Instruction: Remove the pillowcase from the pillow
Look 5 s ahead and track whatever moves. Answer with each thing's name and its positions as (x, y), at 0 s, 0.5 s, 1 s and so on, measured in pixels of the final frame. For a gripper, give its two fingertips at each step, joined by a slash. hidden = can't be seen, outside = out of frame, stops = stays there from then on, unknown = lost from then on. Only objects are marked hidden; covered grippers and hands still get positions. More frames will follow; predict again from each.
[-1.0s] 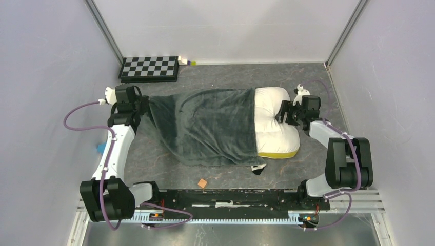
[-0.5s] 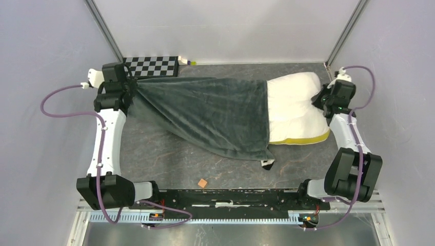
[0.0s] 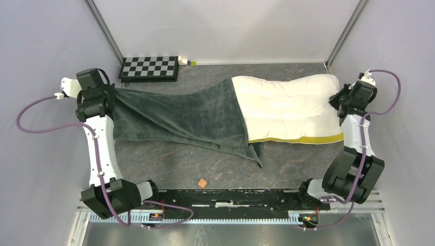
dark grey-green pillowcase: (189, 120) (190, 123) (190, 123) (190, 123) (190, 123) (187, 123) (177, 124) (177, 126) (177, 126) (183, 123) (185, 120)
white pillow with yellow edge: (283, 110) (275, 115) (275, 116) (275, 116) (275, 116) (275, 116) (275, 116) (275, 116) (275, 116) (298, 114) (309, 114)
robot's left gripper: (110, 90)/(110, 90) (138, 99)/(147, 82) (169, 95)/(185, 87) (186, 120)/(204, 117) (202, 125)/(219, 126) (226, 115)/(244, 118) (193, 124)/(194, 124) (193, 128)/(193, 128) (194, 130)/(194, 130) (191, 129)/(191, 129) (186, 122)/(186, 122)
robot's right gripper: (333, 98)/(333, 98) (312, 99)/(327, 107) (285, 95)/(304, 96) (271, 119)/(287, 118) (270, 127)/(285, 126) (270, 126)/(285, 126) (270, 126)/(286, 126) (264, 121)/(281, 118) (219, 116)/(236, 108) (230, 118)/(245, 110) (268, 108)/(287, 106)

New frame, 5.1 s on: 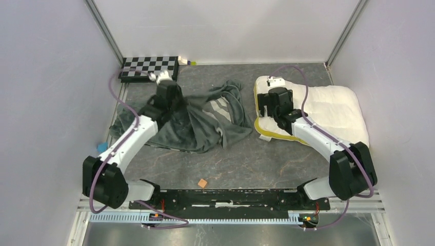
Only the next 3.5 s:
dark grey-green pillowcase: (185, 120) (158, 109) (147, 103) stops
robot's left gripper: (185, 99)/(185, 99) (128, 39)/(136, 27) (165, 97)/(179, 87) (160, 122)/(177, 117) (154, 118)/(172, 116) (152, 117)/(169, 115) stops
robot's right gripper: (264, 108)/(284, 105) (269, 98)/(290, 97) (279, 107)/(300, 105) (287, 124)/(307, 124) (294, 118)/(314, 119) stops

